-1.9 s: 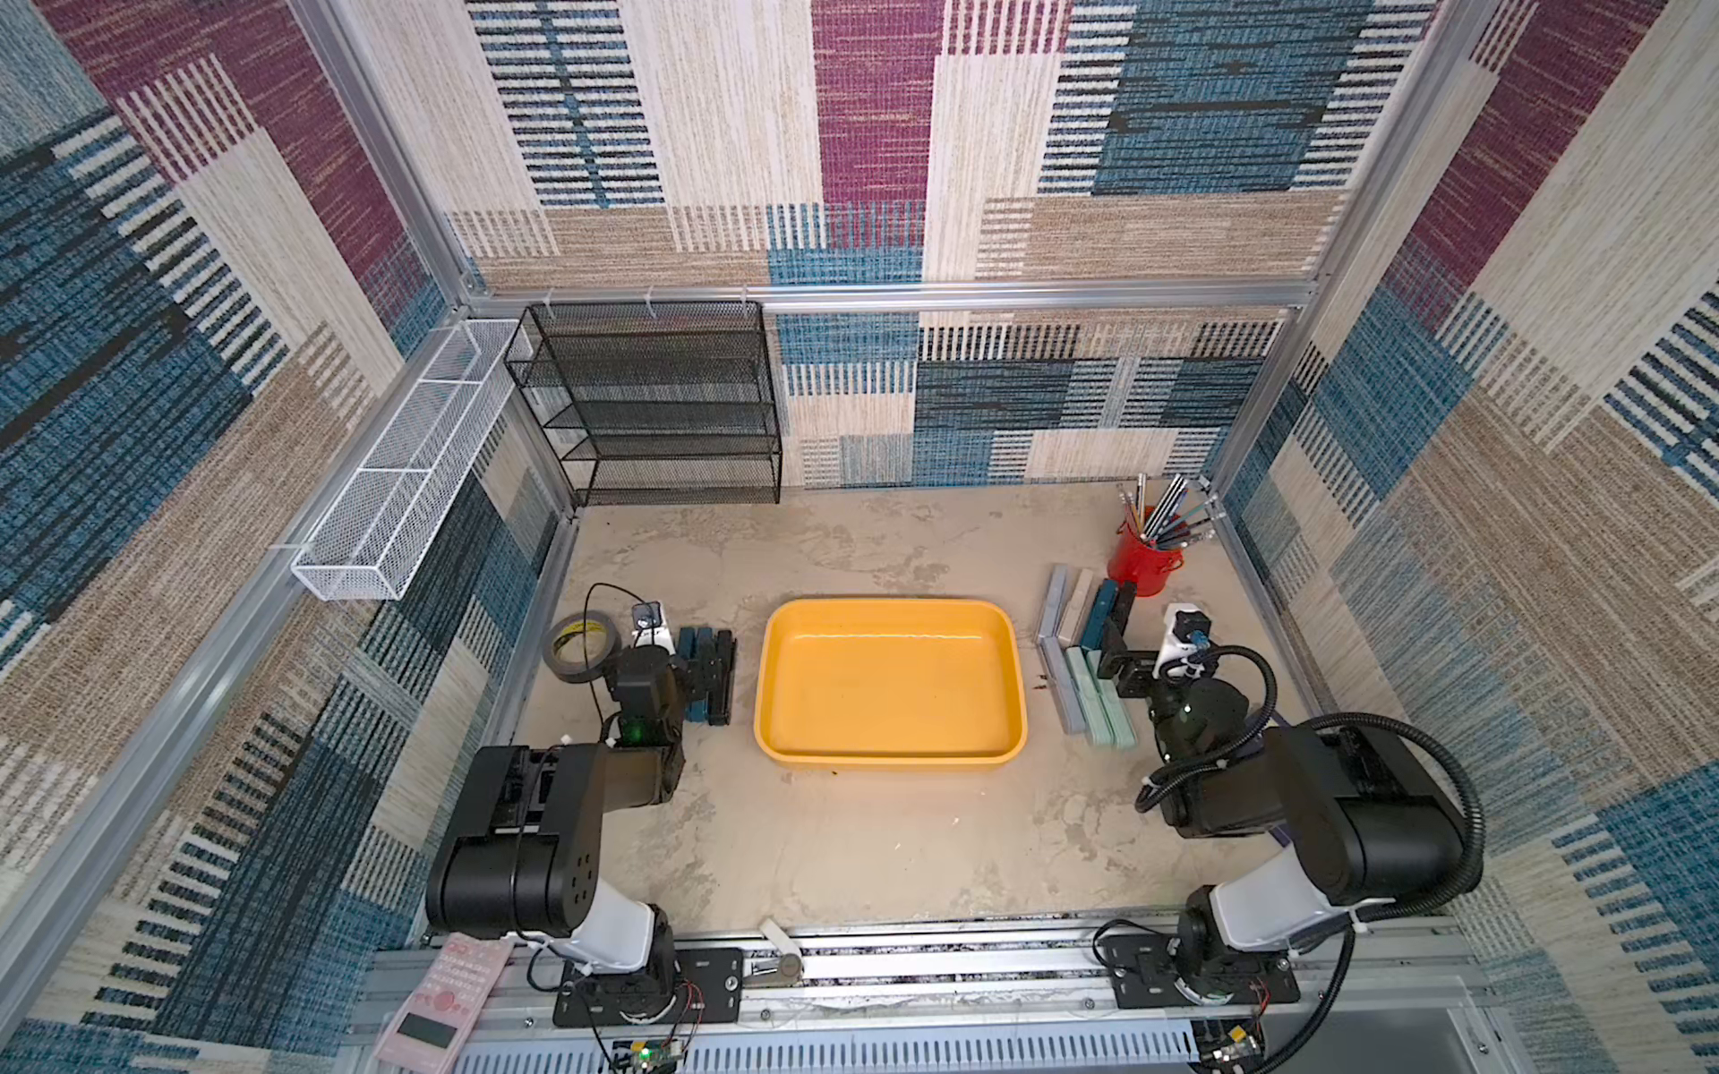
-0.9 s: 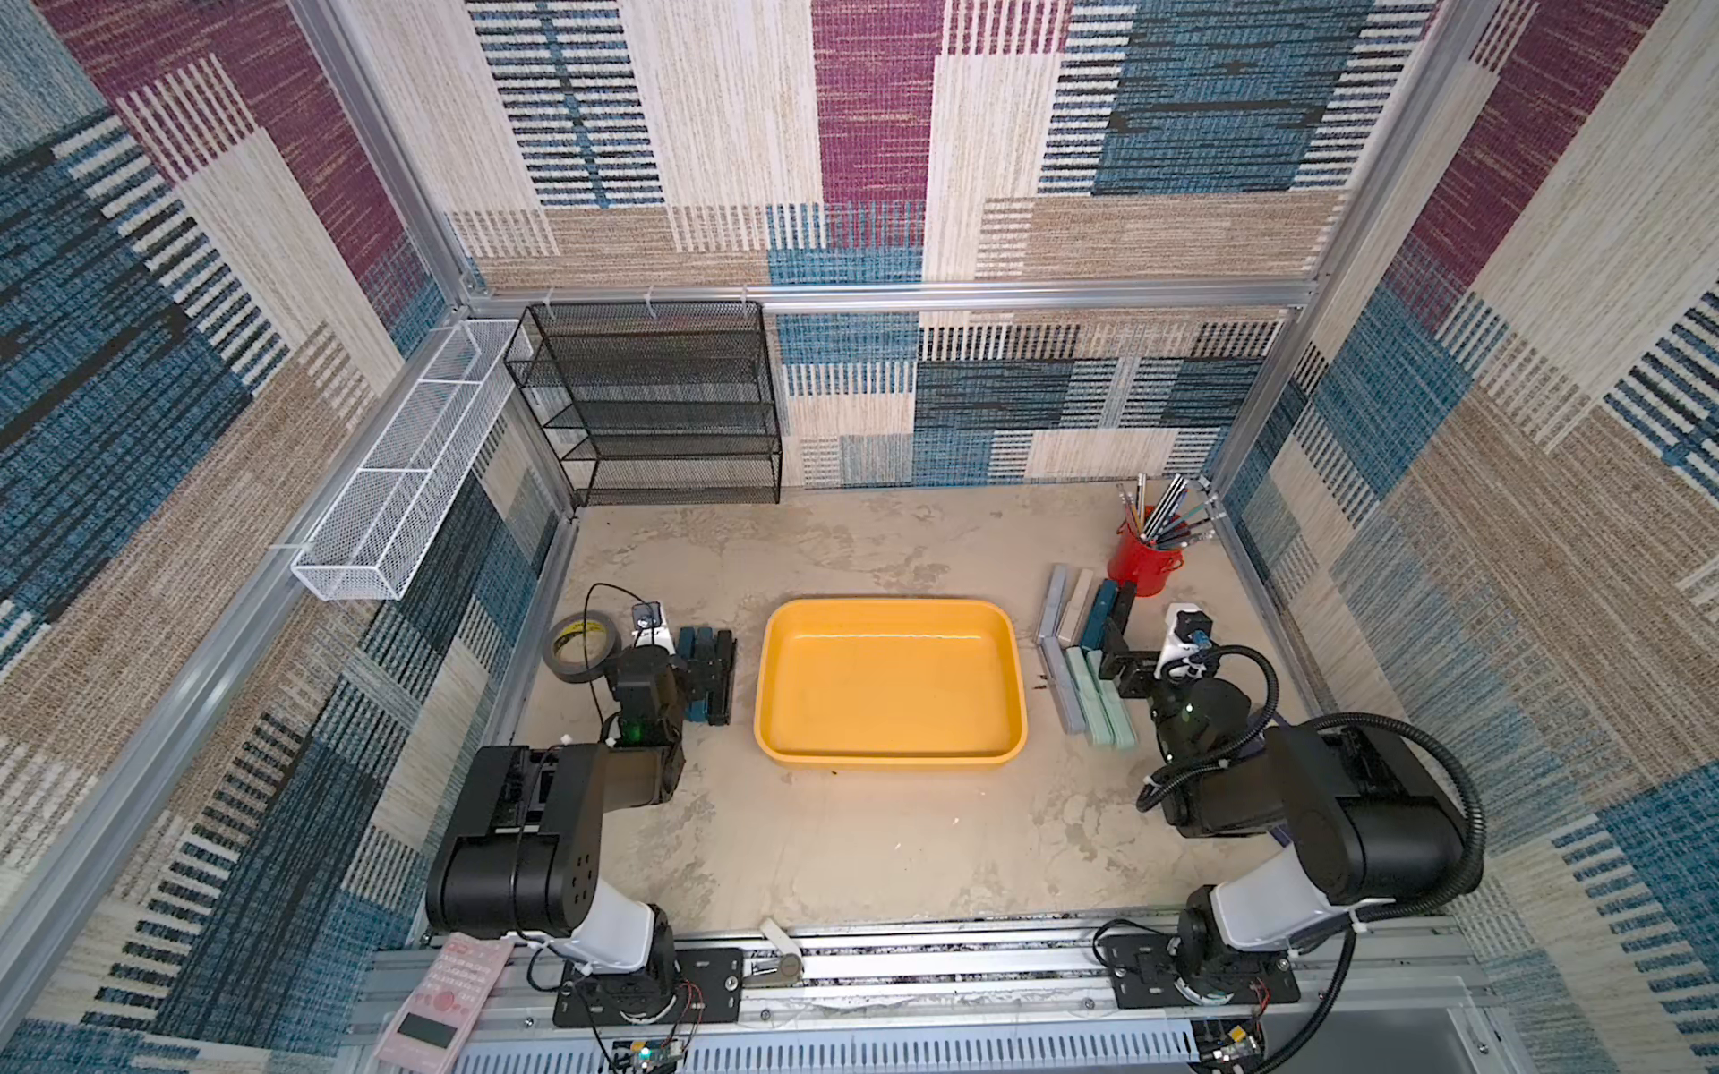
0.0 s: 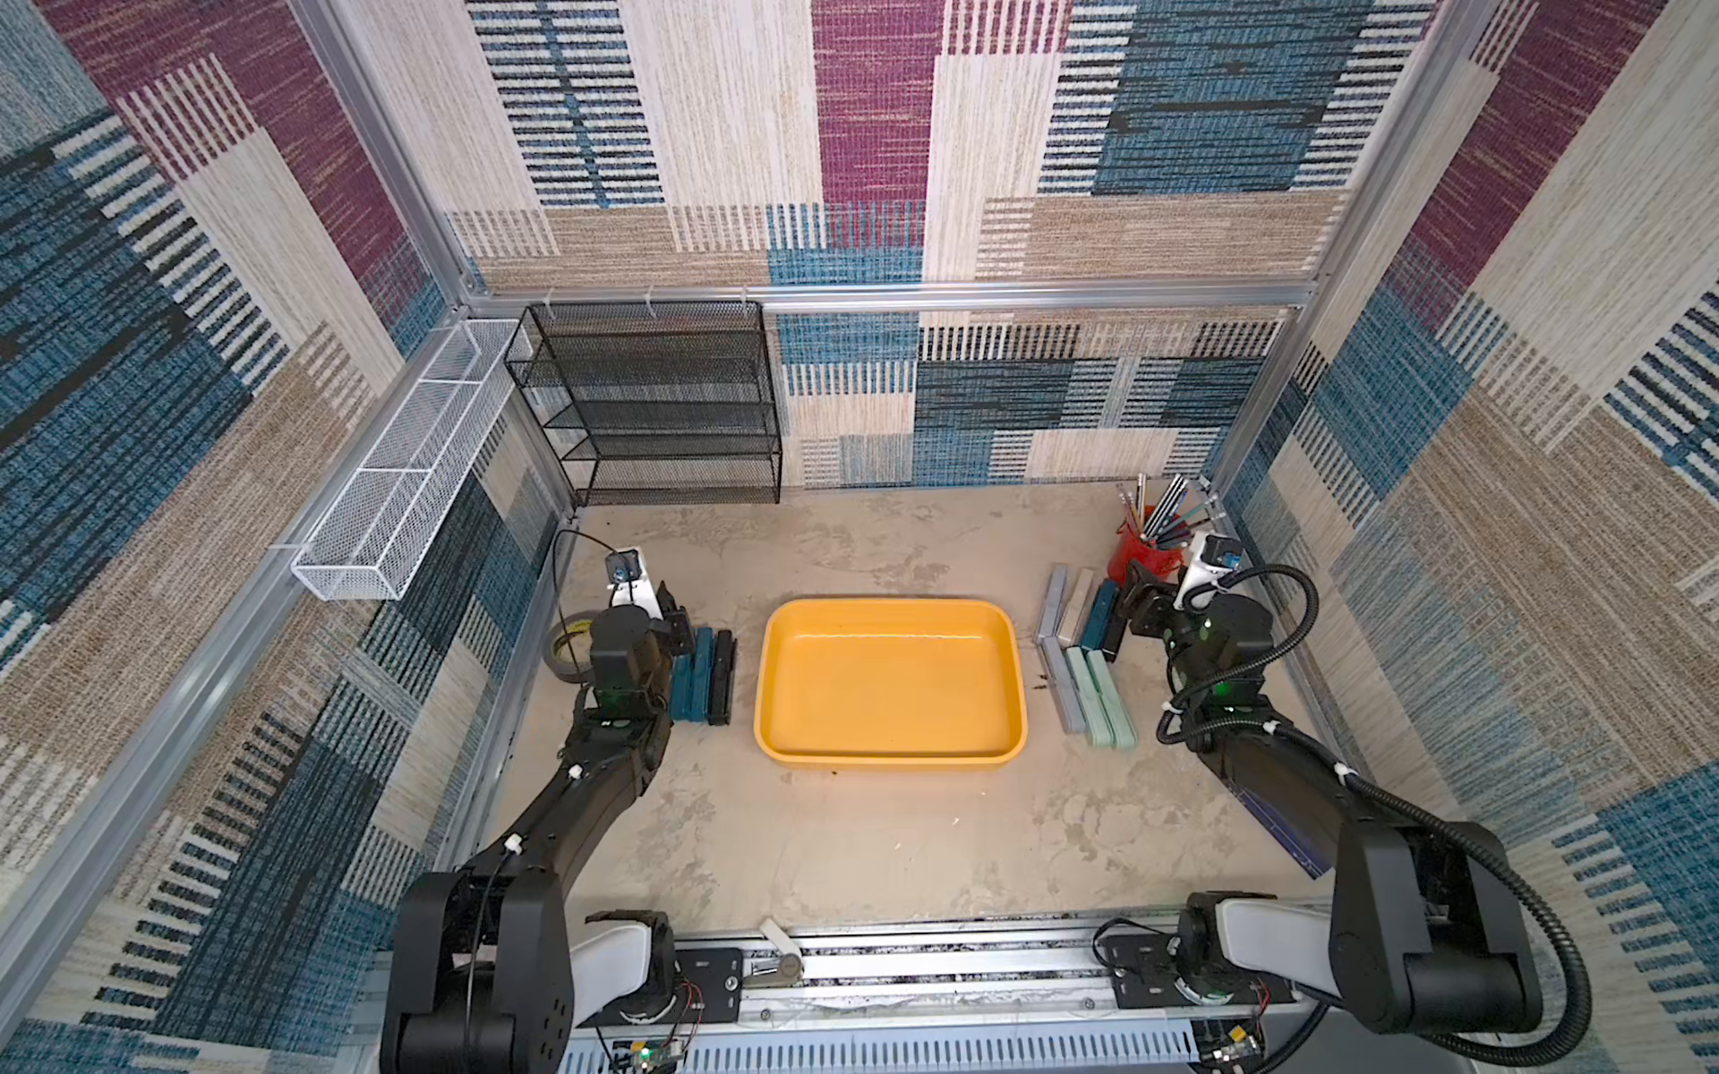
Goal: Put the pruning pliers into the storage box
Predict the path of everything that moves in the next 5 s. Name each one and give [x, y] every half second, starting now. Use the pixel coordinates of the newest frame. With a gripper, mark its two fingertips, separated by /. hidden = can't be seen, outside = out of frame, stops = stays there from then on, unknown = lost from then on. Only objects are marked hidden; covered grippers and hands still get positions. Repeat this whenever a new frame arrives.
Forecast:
mint green pruning pliers: [1109, 698] [1109, 698] [1109, 698] [1109, 698] [1109, 698] [1109, 698] [1112, 698] [1120, 698] [1112, 698] [1101, 647] [1005, 632]
robot's left gripper: [641, 590]/[664, 586] [730, 614]/[750, 611] [760, 648]/[778, 646] [766, 651]/[780, 650] [762, 655]/[778, 653] [761, 661]/[777, 659] stops
robot's right gripper: [1131, 562]/[1178, 570] [1118, 599]/[1158, 608] [1106, 656]/[1144, 659] [1104, 671]/[1137, 674] [1104, 667]/[1137, 670] [1093, 676]/[1126, 678] [1093, 683]/[1125, 685] [1094, 687]/[1120, 689] [1098, 684]/[1116, 686] [1098, 635]/[1115, 637] [982, 603]/[998, 602]

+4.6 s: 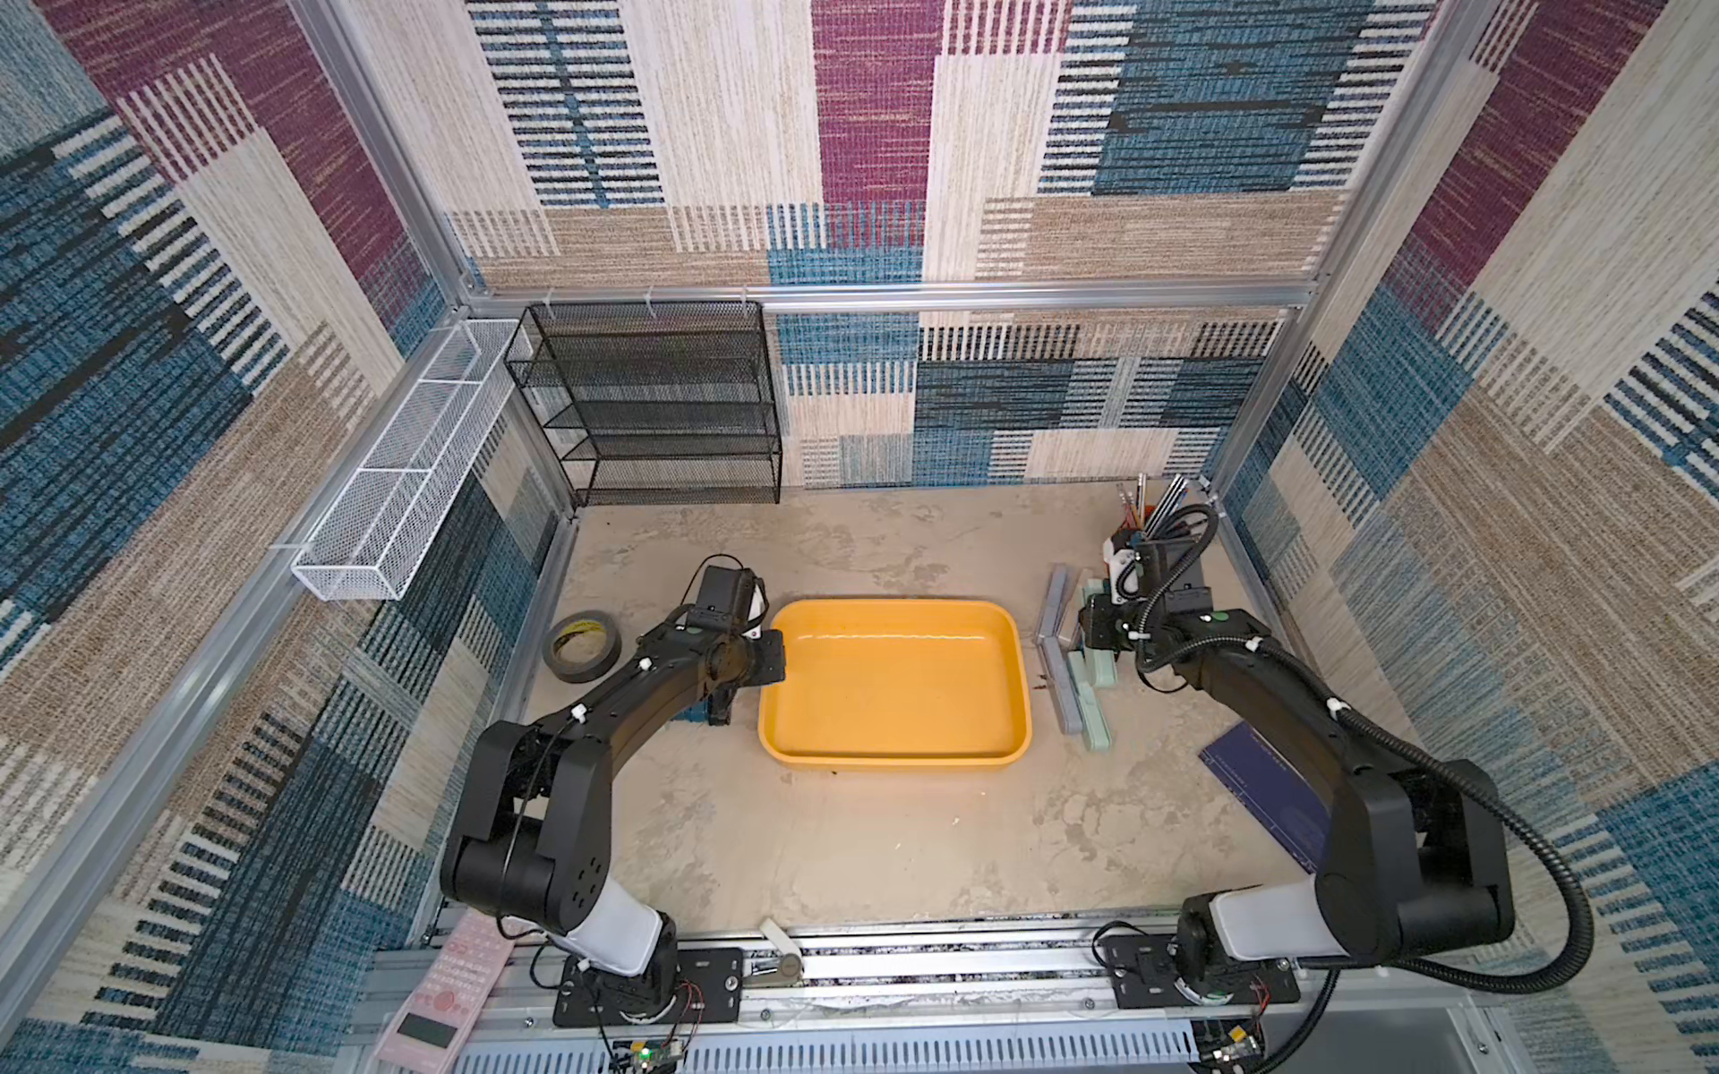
mint green pruning pliers: [1099, 634] [972, 632] [890, 651] [834, 680] [822, 685] [822, 685] [821, 684] [808, 682] stops
robot's right gripper: [1079, 617]/[1096, 617] [949, 605]/[964, 604] [858, 652]/[872, 650] [819, 668]/[833, 666] [804, 662]/[827, 662] [801, 673]/[837, 672] [812, 699]/[836, 698] [799, 691]/[817, 691] [796, 681]/[819, 684] [825, 647]/[850, 650] [1029, 644]/[1064, 649]

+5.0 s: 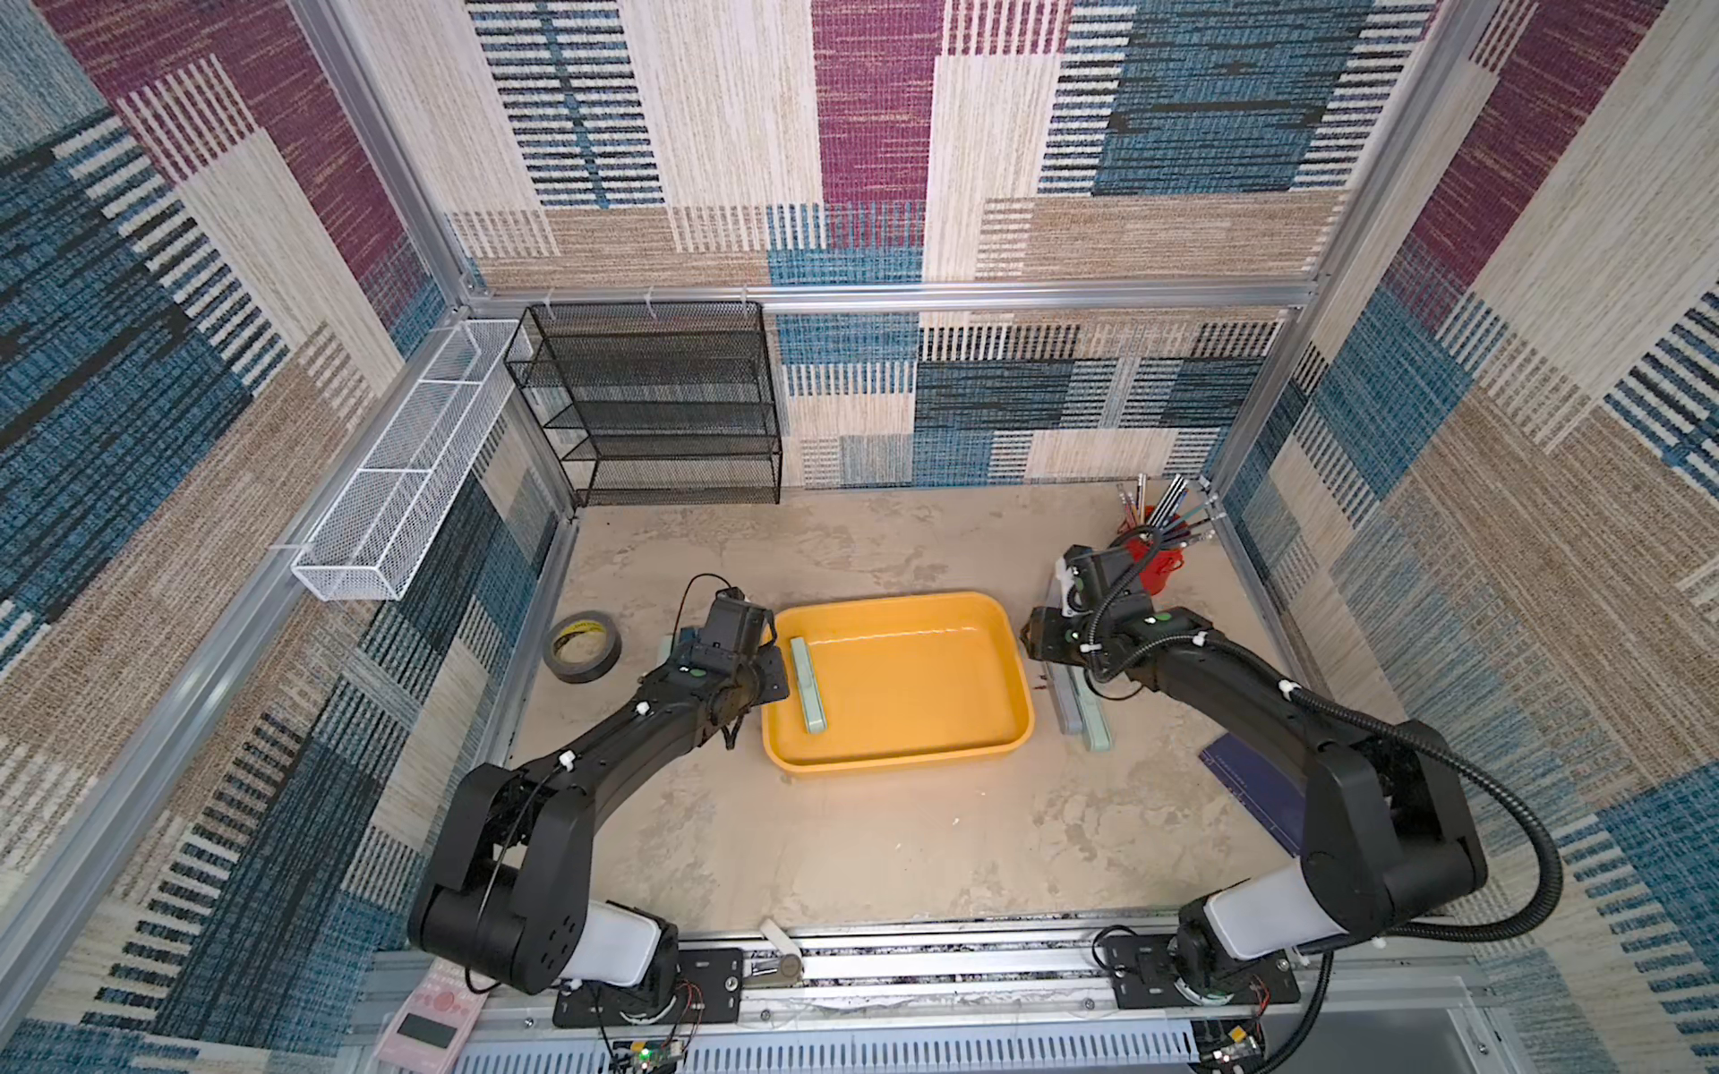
mint green pruning pliers: [1088, 701] [1088, 701] [1088, 701] [1088, 701] [1088, 701] [1088, 701] [1088, 701] [1088, 701] [1090, 699] [1093, 692] [1040, 665]
robot's right gripper: [1018, 636]/[1053, 640] [1077, 680]/[1114, 684] [1081, 680]/[1118, 676] [1072, 692]/[1106, 683] [1052, 701]/[1088, 694] [1067, 687]/[1101, 693] [1084, 738]/[1120, 757] [1083, 741]/[1121, 759] [1077, 732]/[1107, 742] [1079, 734]/[1098, 740] [1021, 677]/[1041, 677]

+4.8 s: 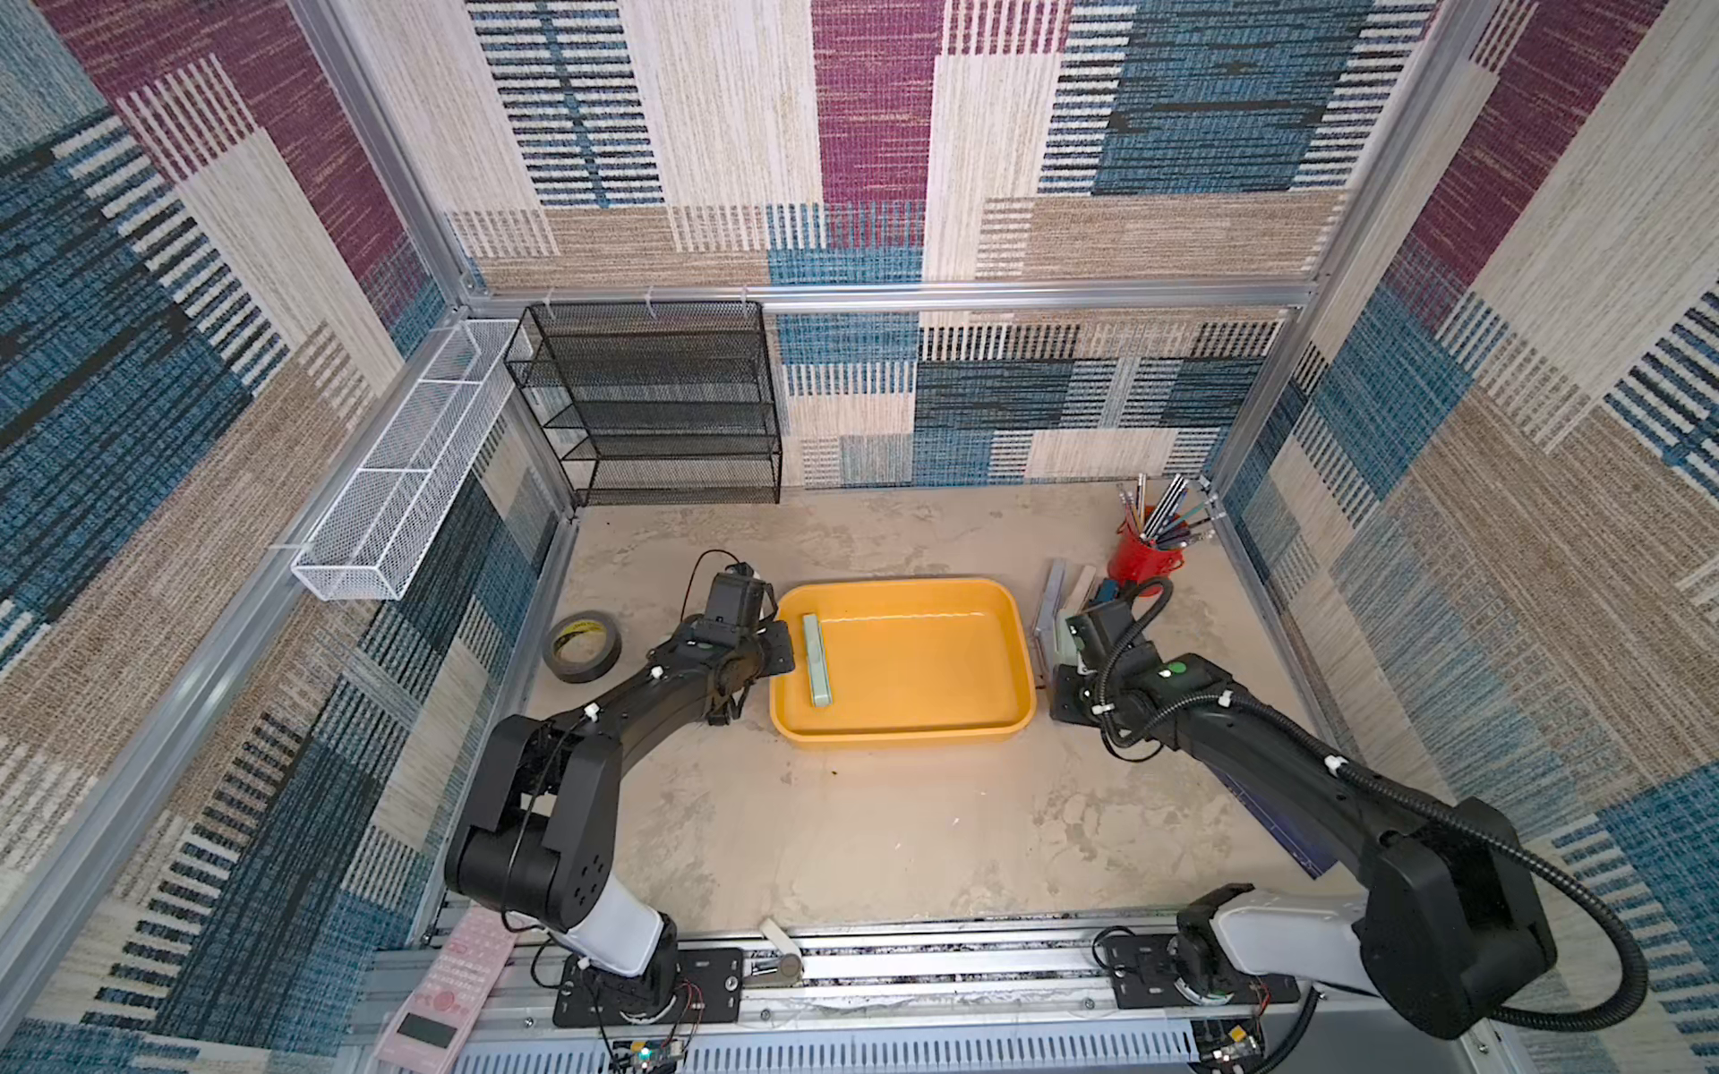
mint green pruning pliers: [1080, 669] [961, 657] [873, 651] [843, 657] [831, 663] stops
robot's right gripper: [1055, 697]/[1075, 699] [938, 675]/[956, 671] [867, 686]/[884, 682] [836, 685]/[858, 680] [822, 682]/[849, 676] [859, 640]/[887, 636] [1044, 648]/[1080, 652] [1049, 668]/[1085, 673] stops

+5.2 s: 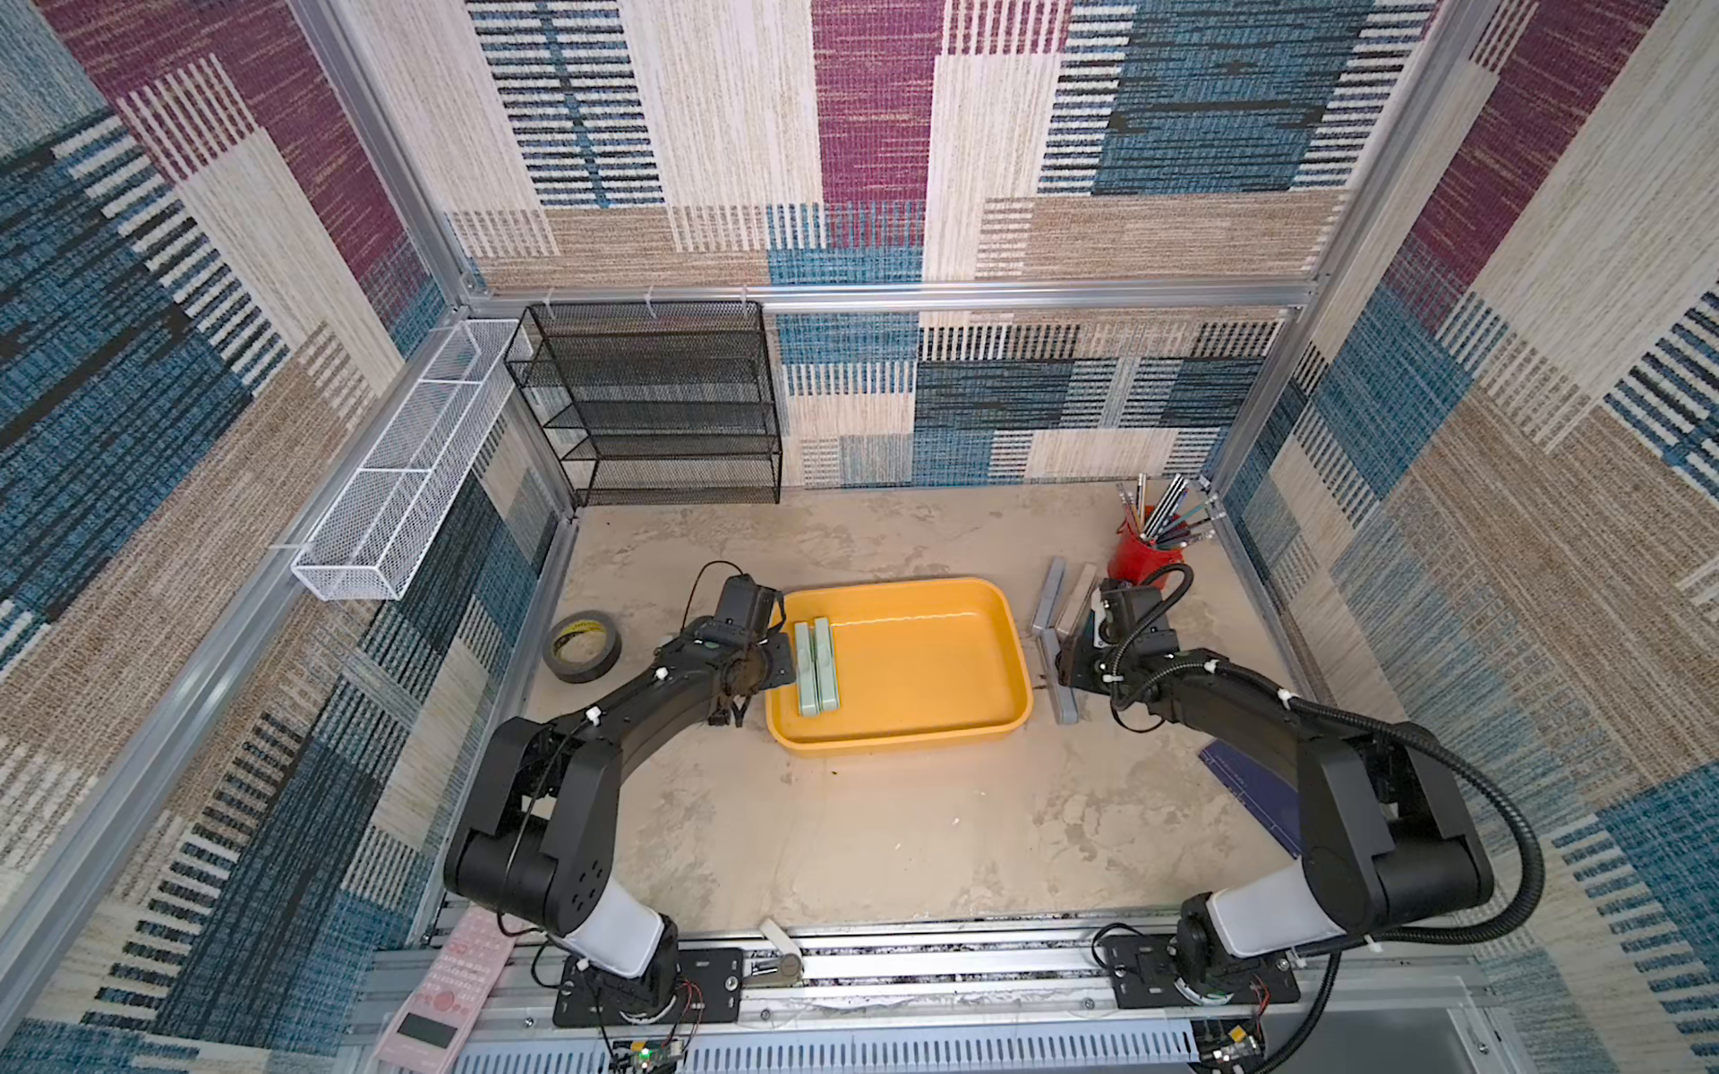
grey pruning pliers: [1058, 677] [1058, 677] [1058, 677] [1030, 659] [953, 628] [886, 648] [851, 662] [837, 672] stops
robot's right gripper: [1057, 661]/[1091, 667] [1053, 677]/[1089, 683] [1043, 691]/[1073, 696] [1055, 683]/[1073, 684] [962, 638]/[979, 637] [874, 676]/[890, 673] [847, 684]/[863, 681] [827, 684]/[849, 681] [824, 678]/[847, 675] [1003, 616]/[1033, 623] [1115, 650]/[1149, 663]

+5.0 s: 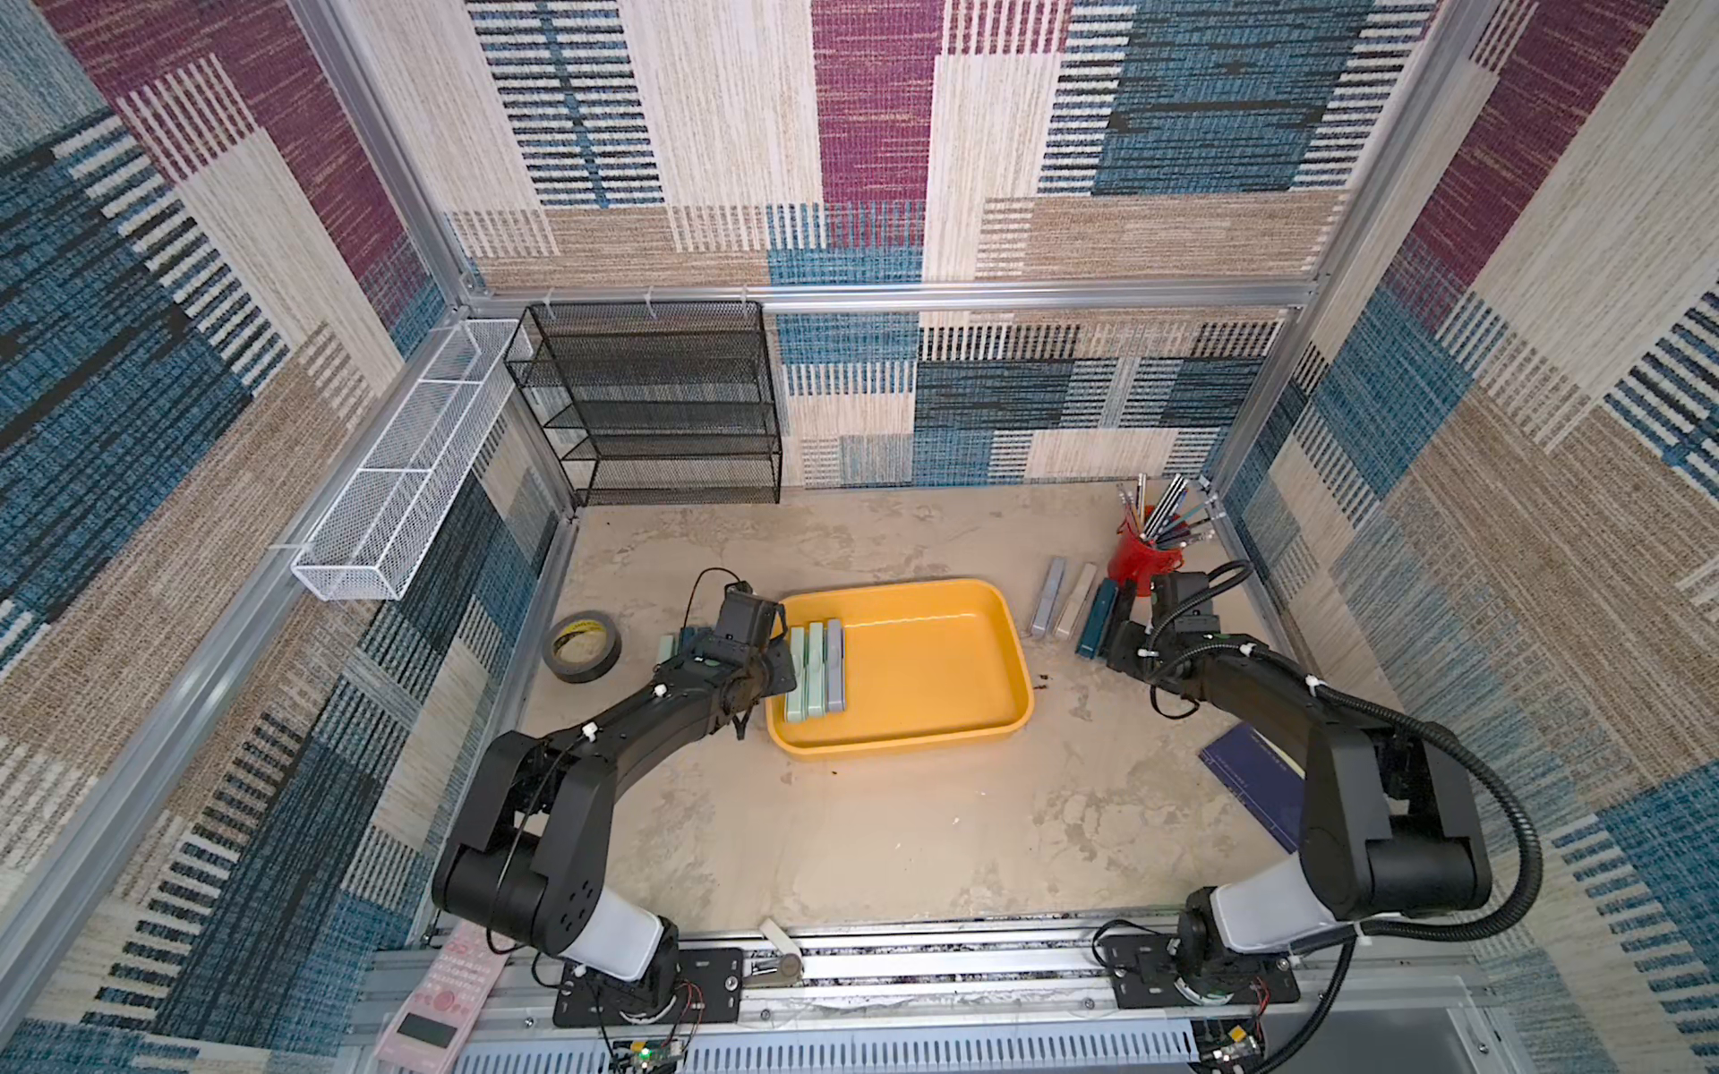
black pruning pliers: [1117, 620] [1117, 620] [1113, 620] [1110, 618] [1125, 620] [1127, 616] [1107, 611] [1038, 607] [969, 603] [911, 620] [862, 647]
robot's right gripper: [1116, 650]/[1150, 663] [1099, 655]/[1133, 666] [1092, 643]/[1126, 654] [1087, 637]/[1122, 649] [1110, 648]/[1139, 659] [1114, 629]/[1147, 637] [1121, 639]/[1138, 643] [1116, 637]/[1133, 641] [986, 611]/[1003, 611] [885, 654]/[901, 652] [861, 675]/[876, 673]

